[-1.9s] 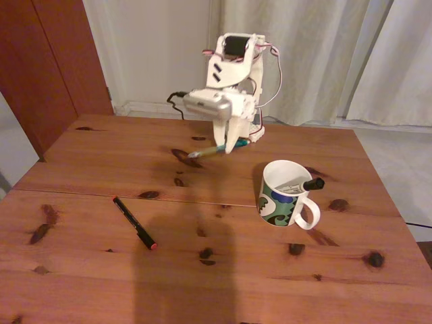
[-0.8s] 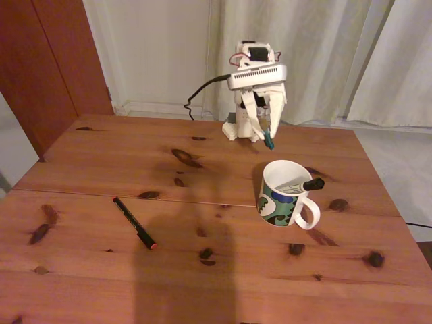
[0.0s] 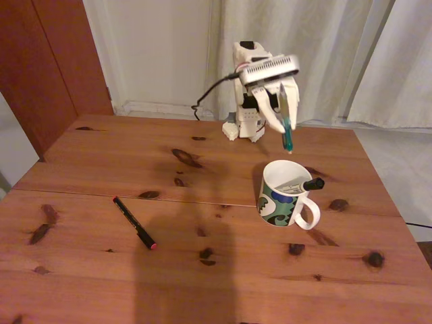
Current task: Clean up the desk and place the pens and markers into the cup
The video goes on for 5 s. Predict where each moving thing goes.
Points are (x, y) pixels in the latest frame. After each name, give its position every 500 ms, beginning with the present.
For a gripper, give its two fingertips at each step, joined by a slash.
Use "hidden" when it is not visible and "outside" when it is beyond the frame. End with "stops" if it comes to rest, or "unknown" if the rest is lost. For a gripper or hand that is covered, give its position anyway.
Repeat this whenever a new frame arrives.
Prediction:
teal and clear pen: (286, 119) (288, 131) (287, 152) (282, 166) (277, 194) stops
gripper: (293, 127)/(290, 128) (296, 137)/(293, 138) (296, 158)/(293, 159) (289, 163)/(282, 165) (281, 157)/(278, 158) (236, 149)/(235, 149) (217, 159)/(217, 159) (196, 180)/(196, 180) (176, 197)/(176, 197) (154, 187)/(154, 187) (160, 190)/(160, 190)

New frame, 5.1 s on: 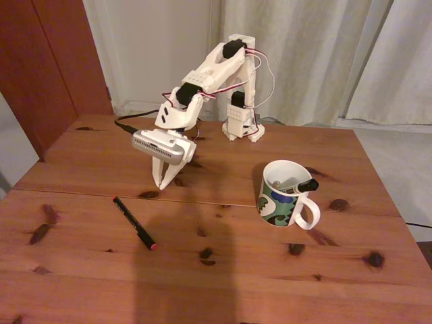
gripper: (159, 189)/(159, 189) (155, 190)/(155, 190) (147, 184)/(147, 184) (135, 177)/(135, 177) (159, 157)/(159, 157) (171, 164)/(171, 164) (150, 176)/(150, 176) (140, 185)/(140, 185) (143, 194)/(143, 194) (145, 196)/(145, 196) (131, 204)/(131, 204)

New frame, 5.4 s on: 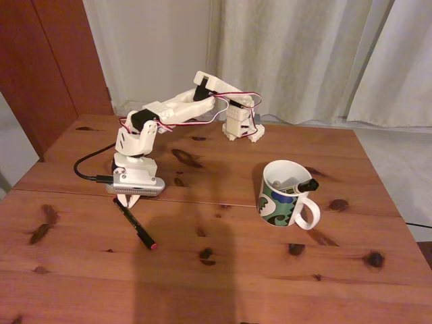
black pen with red ends: (135, 223) (135, 223) (135, 223) (133, 224) (130, 225) (149, 212) (180, 194) (208, 175) (231, 157) (242, 140) (267, 123)
gripper: (127, 208)/(127, 208) (126, 208)/(115, 206) (130, 207)/(117, 205) (131, 206)/(124, 205) (130, 205)/(128, 205) (144, 194)/(142, 194) (174, 176)/(172, 176) (197, 157)/(194, 157) (215, 145)/(213, 145) (226, 135)/(223, 134) (243, 137)/(241, 136)

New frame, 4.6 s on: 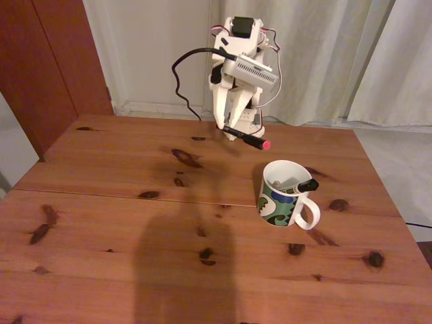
black pen with red ends: (245, 137) (273, 119) (295, 120) (302, 126) (300, 134) (265, 171) (251, 183) (248, 180) stops
gripper: (228, 135)/(225, 134) (249, 132)/(247, 131) (278, 134)/(275, 133) (286, 135)/(284, 134) (275, 144)/(272, 142) (268, 153)/(264, 151) (267, 153)/(263, 152) (261, 158)/(257, 157) (253, 145)/(249, 145) (241, 144)/(237, 144) (230, 152)/(226, 151)

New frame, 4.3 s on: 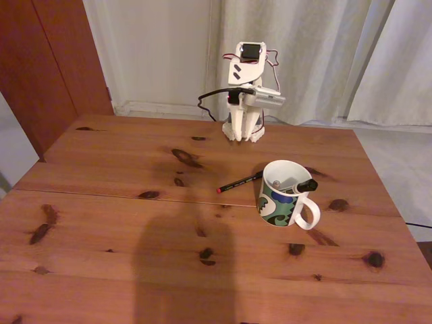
gripper: (245, 144)/(241, 143) (236, 146)/(232, 145) (224, 158)/(223, 158) (221, 159)/(221, 159) (222, 155)/(222, 155) (228, 137)/(227, 137) (221, 159)/(221, 159) (232, 172)/(232, 172) (245, 173)/(241, 168) (244, 186)/(239, 180) (244, 185)/(236, 177)

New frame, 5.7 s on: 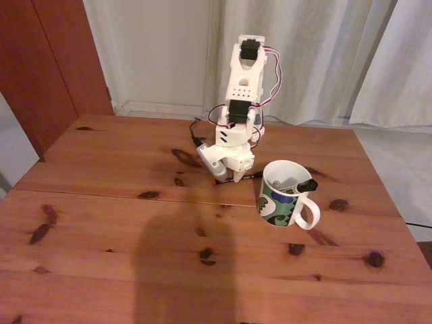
black pen with red ends: (246, 177) (246, 177) (246, 177) (251, 176) (256, 163) (267, 144) (269, 131) (258, 123) (248, 116) (254, 117) (265, 120)
gripper: (235, 183)/(228, 175) (230, 187)/(224, 179) (229, 186)/(228, 185) (234, 185)/(233, 183) (240, 170)/(238, 169) (255, 147)/(253, 147) (271, 128)/(269, 130) (261, 122)/(259, 123) (238, 110)/(236, 111) (249, 115)/(246, 115) (265, 114)/(262, 114)

